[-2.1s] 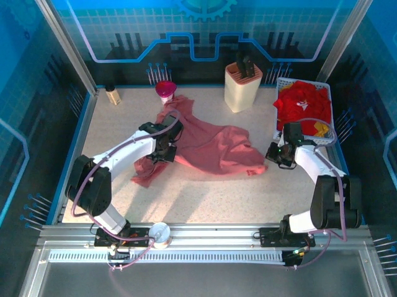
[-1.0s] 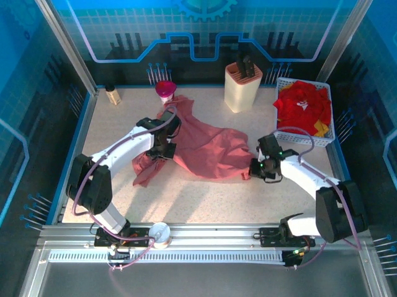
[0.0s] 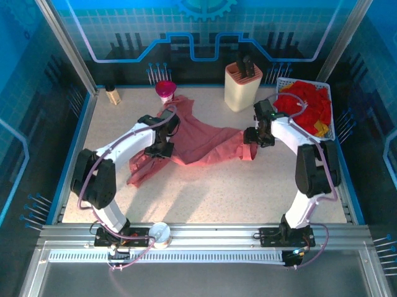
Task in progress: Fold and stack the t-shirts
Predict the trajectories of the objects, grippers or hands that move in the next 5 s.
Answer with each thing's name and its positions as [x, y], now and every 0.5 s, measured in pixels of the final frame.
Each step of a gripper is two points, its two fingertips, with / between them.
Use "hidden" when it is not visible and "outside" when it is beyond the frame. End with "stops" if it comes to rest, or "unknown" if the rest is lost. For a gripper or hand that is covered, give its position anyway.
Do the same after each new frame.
coral pink t-shirt: [188, 140] [188, 140] [187, 138] [186, 135] [190, 141] [193, 148] [192, 158] [194, 163] [194, 163] [194, 163] [191, 167]
robot's left gripper: [160, 156]/[160, 156] [162, 154]/[162, 154] [160, 153]/[161, 153] [149, 144]/[149, 144] [145, 152]/[145, 152] [150, 166]/[151, 166] [165, 179]/[165, 179] [161, 177]/[171, 185] [154, 156]/[163, 158] [151, 162]/[158, 163] [143, 172]/[150, 173]
robot's right gripper: [248, 142]/[263, 143] [251, 162]/[265, 166] [248, 157]/[250, 157] [265, 138]/[266, 138] [270, 139]/[271, 139] [262, 175]/[262, 176] [256, 203]/[256, 204] [249, 184]/[268, 188] [247, 159]/[264, 163] [237, 142]/[251, 147] [242, 141]/[246, 142]

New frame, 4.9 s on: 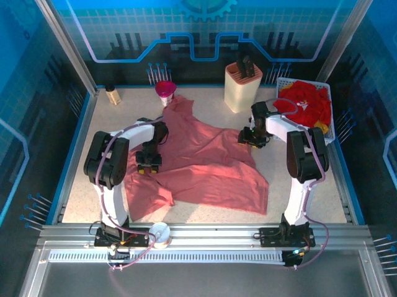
coral pink t-shirt: [191, 166] [189, 168] [186, 170] [185, 171] [185, 171] [185, 171] [185, 171] [190, 167] [198, 159] stops
robot's left gripper: [143, 173]/[151, 174] [144, 166]/[152, 166] [145, 162]/[153, 162] [146, 161]/[153, 160] [144, 163]/[151, 162] [143, 165]/[151, 165] [143, 165]/[151, 165] [144, 171]/[152, 171] [144, 172]/[153, 173] [140, 166]/[150, 166] [139, 158]/[150, 156]
robot's right gripper: [241, 143]/[250, 146] [233, 138]/[233, 138] [199, 183]/[211, 176] [219, 147]/[233, 146] [203, 157]/[213, 154] [195, 160]/[203, 158] [202, 159]/[203, 159] [241, 124]/[241, 124] [269, 105]/[269, 106] [259, 111]/[275, 115] [236, 162]/[254, 164]

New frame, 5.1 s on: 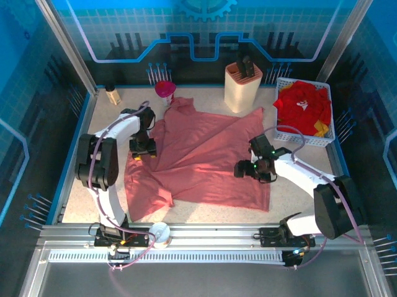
robot's left gripper: [141, 159]/[151, 158] [143, 162]/[153, 161] [142, 160]/[153, 158] [137, 179]/[149, 175] [136, 213]/[148, 207] [131, 220]/[142, 214] [136, 220]/[147, 213] [144, 213]/[145, 213] [145, 206]/[145, 206] stops
robot's right gripper: [238, 174]/[256, 176] [252, 172]/[264, 177] [266, 162]/[281, 171] [262, 164]/[279, 175] [260, 172]/[277, 183] [258, 170]/[275, 182] [258, 170]/[274, 182] [263, 173]/[277, 185] [260, 190]/[273, 198] [263, 195]/[274, 202] [267, 198]/[267, 198]

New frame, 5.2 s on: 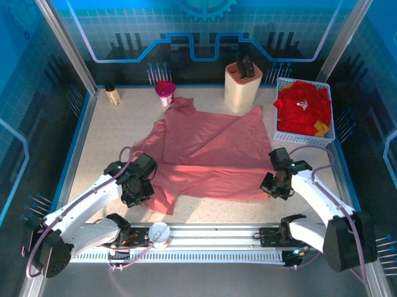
coral pink t-shirt: [202, 156] [200, 142] [199, 127] [208, 123] [257, 159] [272, 174] [265, 174] [265, 176] [266, 178] [243, 164] [215, 148]
robot's left gripper: [144, 199]/[144, 199] [136, 160]/[137, 160] [118, 95]/[118, 95] [77, 84]/[78, 84] [30, 65]/[30, 65] [136, 103]/[144, 102] [185, 147]/[197, 147] [219, 183]/[229, 185] [227, 191]/[228, 192] [199, 156]/[199, 156] [170, 117]/[179, 118]
robot's right gripper: [268, 192]/[268, 193] [278, 159]/[279, 159] [285, 108]/[286, 108] [301, 92]/[301, 92] [311, 95]/[311, 95] [286, 98]/[286, 98] [285, 102]/[285, 102] [286, 105]/[287, 105] [288, 110]/[289, 110] [289, 115]/[290, 115] [285, 121]/[285, 121]

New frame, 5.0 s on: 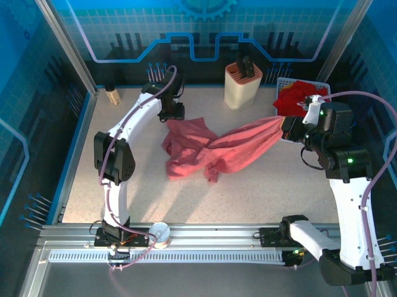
coral pink t-shirt: [215, 148] [215, 147] [215, 147] [215, 147] [215, 147] [213, 144] [209, 129] [199, 133] [189, 162] [201, 179] [209, 182]
robot's left gripper: [170, 117]/[179, 117] [163, 145]/[173, 146] [170, 154]/[181, 156] [166, 154]/[177, 157] [170, 154]/[171, 154] [141, 119]/[141, 119] [104, 81]/[105, 81] [60, 82]/[60, 82] [19, 79]/[19, 79] [121, 71]/[121, 71] [147, 91]/[147, 91]
robot's right gripper: [285, 121]/[285, 121] [282, 124]/[283, 124] [281, 125]/[281, 125] [281, 125]/[281, 125] [282, 125]/[283, 125] [283, 122]/[283, 122] [285, 84]/[285, 84] [318, 93]/[319, 93] [337, 100]/[338, 100] [290, 115]/[291, 115] [270, 126]/[270, 127]

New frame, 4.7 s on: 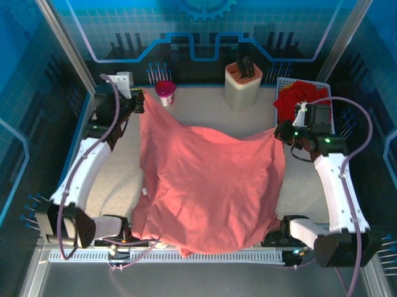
coral pink t-shirt: [209, 183] [208, 181] [207, 178] [207, 178] [207, 179] [207, 179] [207, 179] [206, 179] [204, 179] [200, 178] [195, 176]
robot's left gripper: [139, 91]/[140, 91] [149, 84]/[149, 84] [144, 101]/[144, 101] [140, 128]/[140, 128] [138, 142]/[138, 142] [141, 154]/[142, 154] [130, 150]/[140, 147] [149, 136]/[151, 136] [151, 142]/[152, 142] [136, 140]/[136, 140] [137, 131]/[141, 130]
robot's right gripper: [277, 131]/[277, 131] [266, 120]/[267, 120] [267, 122]/[267, 122] [270, 139]/[270, 139] [275, 146]/[275, 146] [275, 150]/[275, 150] [268, 148]/[282, 154] [252, 136]/[266, 140] [243, 143]/[256, 145] [229, 145]/[242, 146] [231, 140]/[246, 143]

